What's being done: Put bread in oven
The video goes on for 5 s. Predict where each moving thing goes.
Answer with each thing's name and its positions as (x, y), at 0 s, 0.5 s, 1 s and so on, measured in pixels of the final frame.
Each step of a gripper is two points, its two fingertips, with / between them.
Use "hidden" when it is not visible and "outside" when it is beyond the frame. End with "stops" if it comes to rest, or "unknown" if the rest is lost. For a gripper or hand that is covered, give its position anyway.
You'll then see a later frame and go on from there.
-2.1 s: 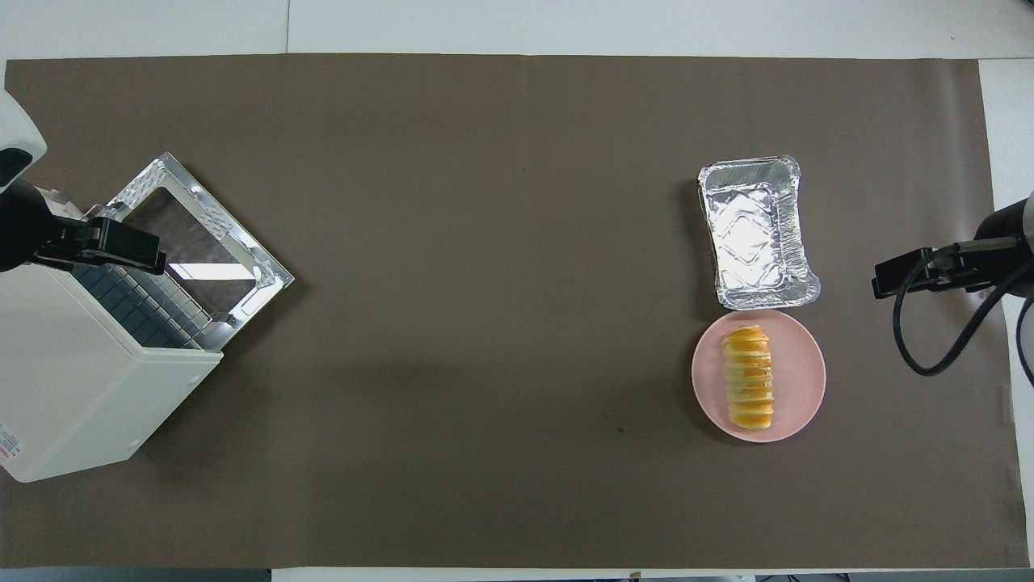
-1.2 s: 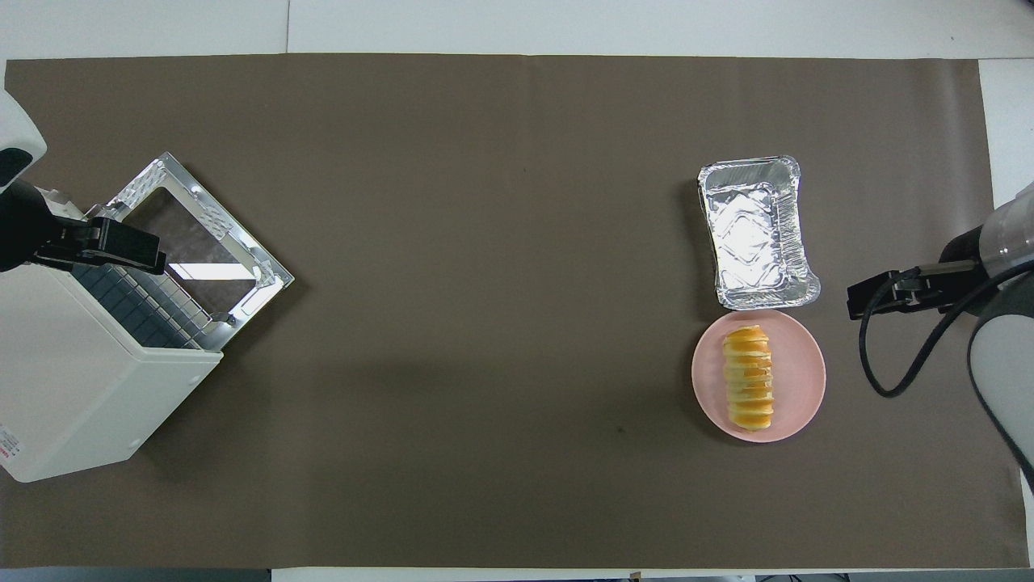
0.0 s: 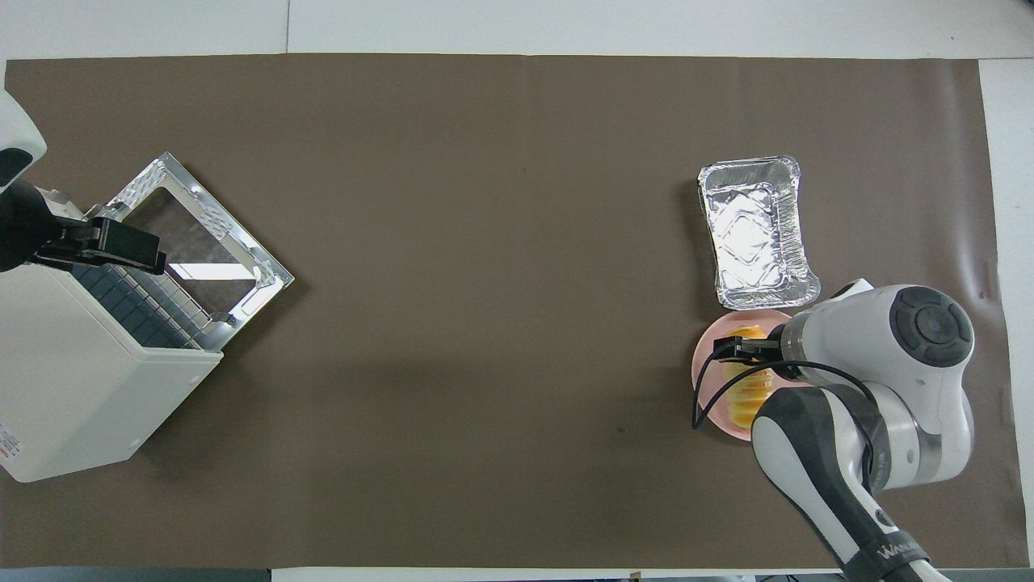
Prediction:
golden ridged bread loaf: (748, 378) (748, 378) (748, 378) (758, 379) (779, 344) (801, 262) (781, 245) (754, 247) (743, 249) stops
robot's right gripper: (782, 363)/(723, 355) (776, 375)/(719, 367) (763, 378)/(727, 373) (751, 379)/(743, 378) (794, 348)/(786, 348) (812, 258)/(805, 258) (779, 242)/(772, 242) (754, 245)/(744, 245) (755, 247)/(731, 247) (793, 235)/(737, 234) (842, 244)/(787, 236)

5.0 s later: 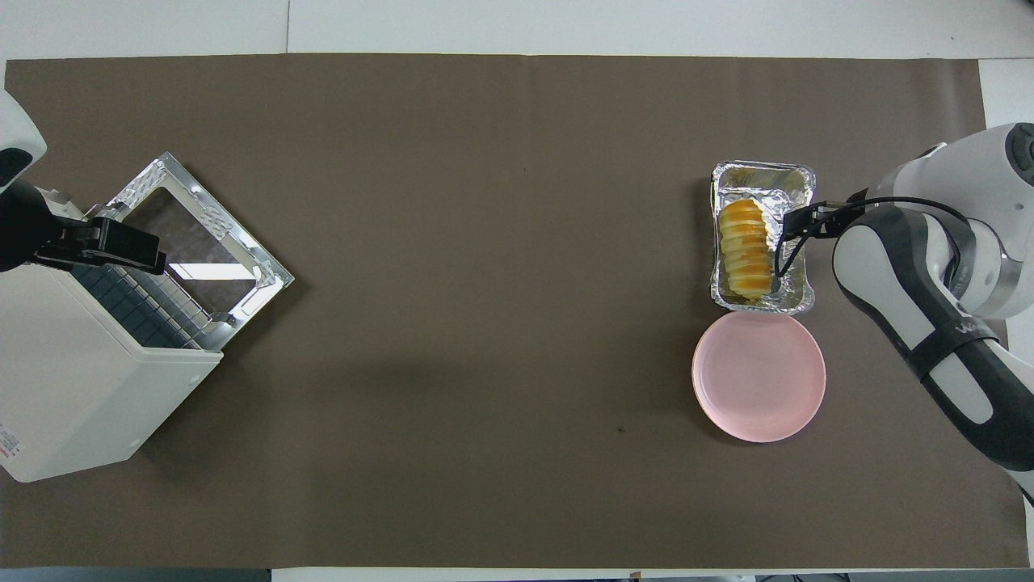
golden ridged bread loaf: (745, 249) (745, 249) (744, 244) (711, 227) (601, 201) (502, 227) (494, 234) stops
aluminium foil tray: (763, 236) (763, 236) (761, 232) (726, 214) (612, 188) (510, 214) (501, 223) (496, 230) stops
robot's right gripper: (842, 244)/(787, 236) (835, 261)/(785, 253) (813, 260)/(806, 260) (775, 227)/(773, 227) (644, 207)/(643, 207) (553, 235)/(552, 235) (538, 246)/(535, 245) (583, 222)/(537, 215) (759, 179)/(686, 172) (877, 239)/(798, 239) (925, 249)/(842, 249)

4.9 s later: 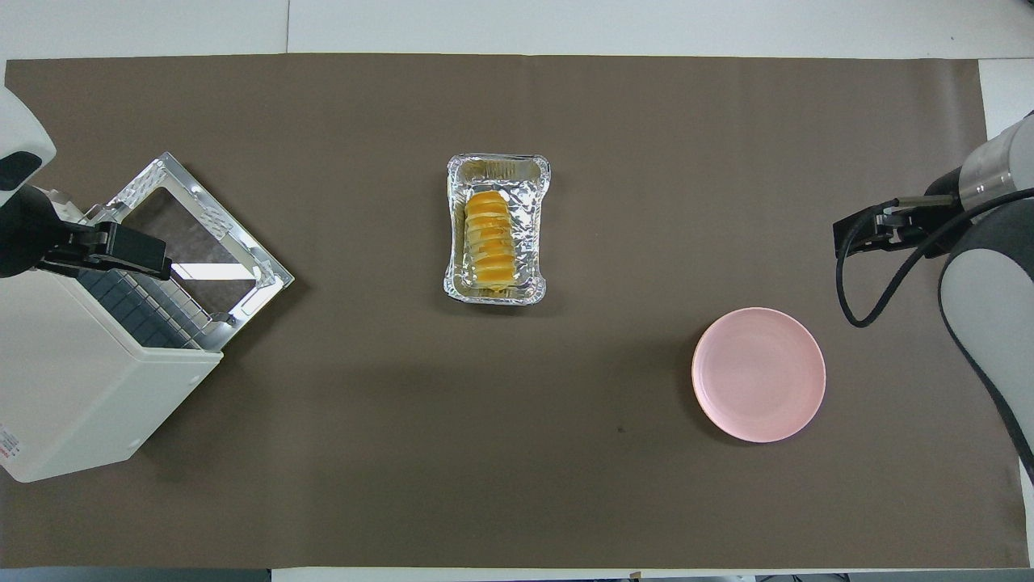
aluminium foil tray: (496, 230) (496, 230) (496, 230) (496, 230) (496, 230) (496, 230) (496, 230) (496, 230) (496, 231) (483, 232) (425, 220)
robot's left gripper: (164, 266)/(78, 264) (321, 217)/(240, 219) (478, 206)/(406, 217) (567, 234)/(508, 249) (579, 241)/(522, 253) (578, 240)/(525, 252) (567, 244)/(534, 251) (558, 247)/(528, 254) (548, 254)/(529, 258) (537, 253)/(536, 254) (478, 226)/(477, 226)
robot's right gripper: (925, 249)/(842, 249) (932, 250)/(849, 249) (939, 250)/(855, 249) stops

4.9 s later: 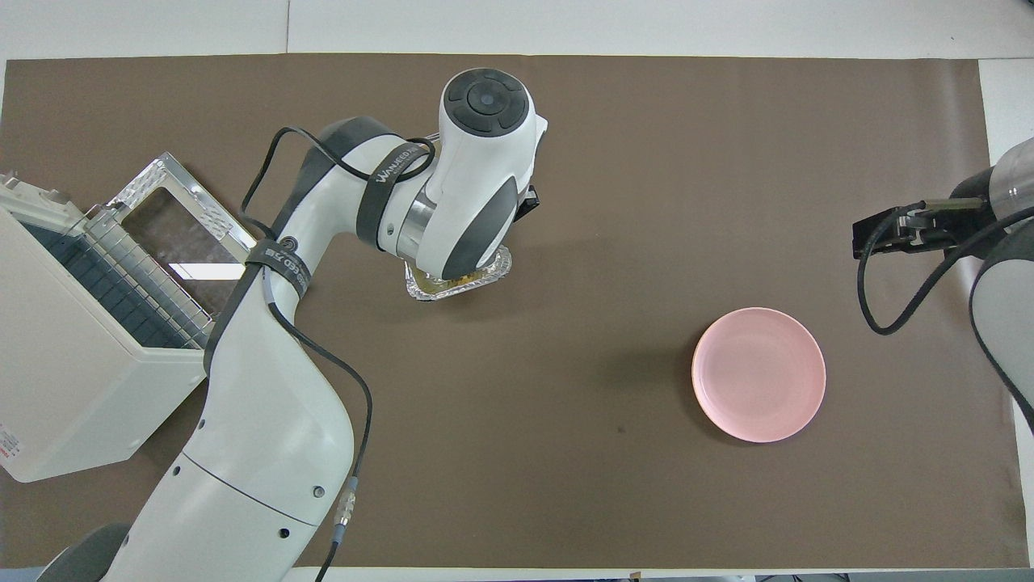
golden ridged bread loaf: hidden (304, 230) (220, 237) (163, 247) (131, 258) (116, 279) (109, 287) (109, 295) stops
aluminium foil tray: (439, 220) (316, 220) (219, 229) (157, 239) (123, 248) (111, 267) (105, 275) (104, 280) (107, 277) stops
robot's left gripper: (492, 229)/(491, 229) (364, 206)/(363, 207) (270, 205)/(270, 206) (209, 215)/(208, 216) (176, 219)/(175, 220) (164, 248)/(163, 249) (152, 263)/(151, 264) (155, 268)/(154, 269) (167, 262)/(143, 278) (197, 239)/(136, 274) (198, 220)/(129, 250)

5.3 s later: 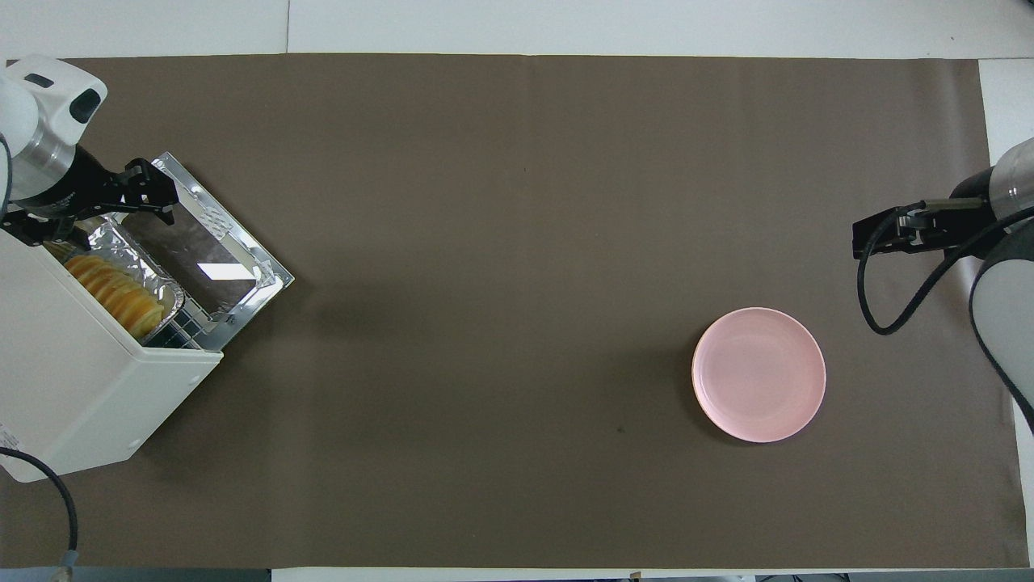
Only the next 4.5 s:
robot's left gripper: (168, 216)/(89, 240) (113, 252)/(25, 268) (109, 288)/(21, 298) (119, 294)/(32, 295) (114, 278)/(28, 280) (110, 270)/(24, 273) (113, 267)/(27, 270) (113, 259)/(28, 262) (124, 258)/(38, 260) (124, 257)/(38, 259)

